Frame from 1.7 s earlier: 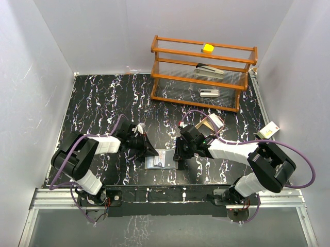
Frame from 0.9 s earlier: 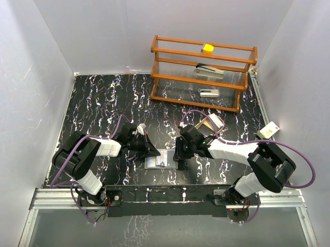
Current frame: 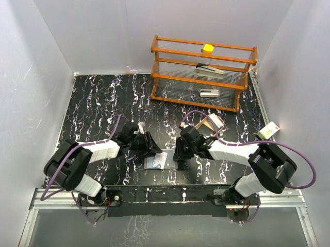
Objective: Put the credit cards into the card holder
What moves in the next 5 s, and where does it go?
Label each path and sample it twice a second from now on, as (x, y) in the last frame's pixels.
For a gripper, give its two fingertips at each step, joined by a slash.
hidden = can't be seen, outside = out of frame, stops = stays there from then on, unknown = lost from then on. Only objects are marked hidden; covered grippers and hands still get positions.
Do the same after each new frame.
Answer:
robot's left gripper: (157, 155)/(162, 151) (159, 155)/(160, 155) (157, 155)/(158, 155) (154, 154)/(155, 153) (150, 158)/(154, 156) (152, 162)/(156, 160) (155, 163)/(157, 162) (155, 161)/(156, 161) (157, 159)/(158, 159) stops
robot's right gripper: (173, 158)/(176, 158) (173, 158)/(175, 158) (173, 158)/(175, 158) (175, 159)/(178, 159) (165, 155)/(169, 157) (160, 162)/(164, 163) (161, 162)/(164, 163) (166, 153)/(171, 154) (174, 157)/(178, 157) (173, 159)/(176, 159) (173, 159)/(175, 159)

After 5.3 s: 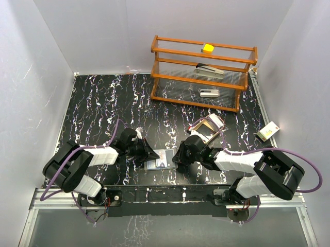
robot's left gripper: (158, 157)/(159, 156) (159, 158)/(161, 156) (153, 155)/(158, 152) (157, 156)/(162, 153) (160, 156)/(165, 153) (157, 155)/(164, 152) (160, 154)/(165, 152) (158, 153)/(165, 151) (145, 147)/(152, 143) (141, 150)/(147, 145) (143, 151)/(148, 146)
robot's right gripper: (173, 159)/(175, 159) (172, 159)/(174, 160) (172, 160)/(174, 161) (171, 160)/(173, 161) (170, 160)/(172, 160) (171, 155)/(174, 155) (171, 156)/(173, 156) (172, 155)/(175, 155) (166, 148)/(171, 148) (156, 152)/(160, 152) (156, 155)/(158, 155)

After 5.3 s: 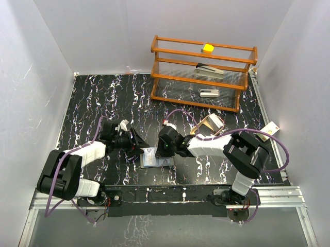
robot's left gripper: (144, 151)/(149, 146) (144, 153)/(149, 147) (143, 154)/(148, 149) (145, 151)/(150, 146) (151, 150)/(155, 145) (154, 152)/(159, 147) (153, 151)/(158, 147) (141, 147)/(152, 142) (137, 146)/(151, 141) (135, 151)/(150, 146) (135, 156)/(150, 151)
robot's right gripper: (156, 155)/(157, 155) (156, 155)/(157, 155) (156, 155)/(157, 155) (155, 155)/(157, 155) (152, 154)/(155, 154) (158, 150)/(161, 150) (169, 144)/(177, 142) (193, 125)/(204, 123) (207, 123)/(218, 120) (211, 124)/(220, 120) (215, 124)/(221, 121)

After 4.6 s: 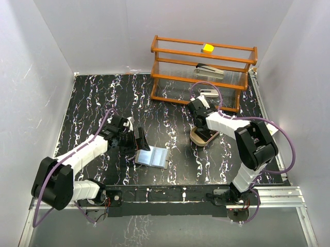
silver credit card: hidden hidden hidden hidden hidden (179, 135) (166, 144) (163, 151) (163, 153) stops
robot's left gripper: (135, 154)/(150, 149) (134, 159)/(149, 154) (137, 159)/(150, 154) (141, 162)/(149, 157) (143, 162)/(150, 158) (140, 162)/(146, 158) (140, 161)/(143, 159) (141, 161)/(141, 161) stops
robot's right gripper: (212, 124)/(221, 121) (216, 123)/(220, 121) (217, 122)/(219, 121) (212, 123)/(214, 122) (199, 123)/(200, 123) (180, 139)/(181, 139) (167, 148)/(168, 148) (163, 152)/(164, 152) (163, 154)/(164, 154) stops

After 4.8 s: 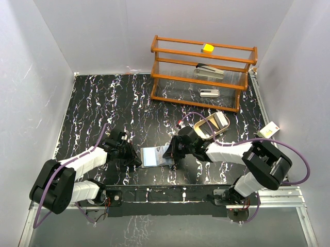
silver credit card: (163, 155) (163, 155) (163, 155) (163, 155) (163, 155) (163, 155) (162, 155) (158, 155) (156, 156) stops
robot's right gripper: (163, 156)/(164, 156) (163, 157)/(164, 157) (163, 156)/(165, 157) (163, 156)/(165, 156) (161, 156)/(165, 156) (165, 154)/(170, 154) (161, 154)/(165, 154) (157, 156)/(160, 156) (153, 156)/(157, 156) (156, 154)/(162, 152) (151, 155)/(157, 154)

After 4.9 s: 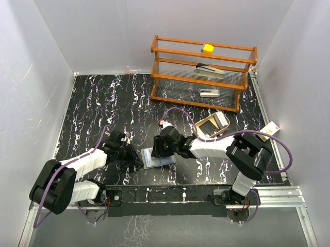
silver credit card: (154, 157) (153, 157) (153, 157) (152, 157) (152, 157) (152, 156) (152, 155) (151, 153) (149, 152) stops
robot's left gripper: (143, 164)/(143, 164) (142, 161)/(142, 161) (141, 156)/(144, 154) (141, 160)/(148, 155) (143, 160)/(149, 155) (144, 159)/(148, 155) (145, 154)/(148, 151) (145, 153)/(145, 152) (140, 151)/(141, 151) stops
robot's right gripper: (152, 155)/(158, 154) (155, 155)/(162, 153) (168, 151)/(171, 144) (177, 152)/(178, 145) (174, 157)/(174, 151) (170, 154)/(170, 152) (165, 149)/(165, 148) (168, 152)/(169, 146) (168, 157)/(168, 150) (165, 156)/(165, 149) (166, 156)/(165, 150)

